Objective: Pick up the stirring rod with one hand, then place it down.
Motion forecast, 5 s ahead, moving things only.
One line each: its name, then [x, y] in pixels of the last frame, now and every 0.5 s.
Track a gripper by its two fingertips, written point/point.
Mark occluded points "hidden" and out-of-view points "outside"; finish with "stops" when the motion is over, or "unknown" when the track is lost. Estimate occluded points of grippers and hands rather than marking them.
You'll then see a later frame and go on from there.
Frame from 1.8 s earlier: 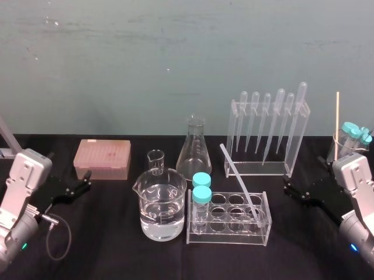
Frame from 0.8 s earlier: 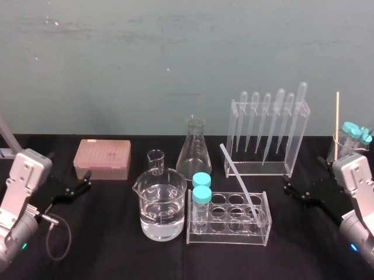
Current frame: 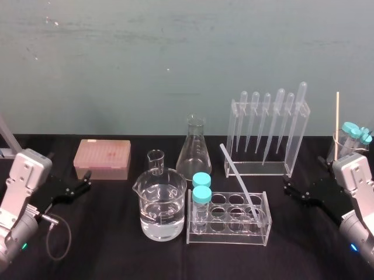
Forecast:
robot's right gripper: [284, 175]/[316, 159] [284, 175]/[316, 159] [284, 175]/[316, 159] [284, 175]/[316, 159] [284, 175]/[316, 159] [286, 168]/[319, 152] [270, 132]/[305, 112] [223, 145]/[250, 120] [210, 165]/[233, 145] [211, 165]/[234, 146] [214, 161]/[229, 148]

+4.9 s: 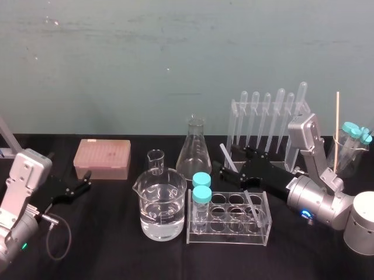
translucent stirring rod: [241, 185] [241, 176] [242, 167] [243, 158] [248, 149] [254, 140] [255, 137] stops
robot's right gripper: [213, 162]/[230, 148] [219, 158]/[226, 152] [223, 156]/[225, 154] [231, 117]/[233, 115] [248, 96]/[250, 94] [246, 109]/[248, 106] stops

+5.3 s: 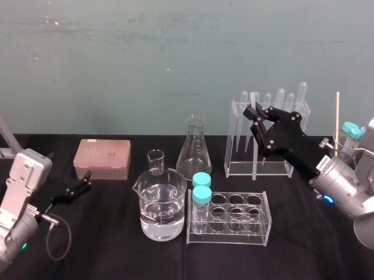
translucent stirring rod: [255, 136] [255, 136] [256, 138] [258, 146] [253, 158] [250, 169] [246, 177] [245, 178] [243, 183] stops
robot's right gripper: [246, 106]/[249, 104] [246, 106]/[249, 104] [246, 108]/[249, 106] [251, 116]/[254, 114] [244, 129]/[246, 127] [239, 140]/[241, 138] [233, 148]/[235, 147] [232, 151]/[234, 149] [229, 151]/[234, 146] [223, 156]/[238, 140] [239, 127]/[264, 107]

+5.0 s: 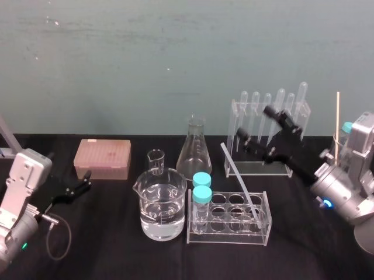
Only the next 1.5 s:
robot's right gripper: [239, 127]/[264, 107] [273, 138]/[303, 128] [271, 147]/[301, 137] [271, 146]/[301, 136]

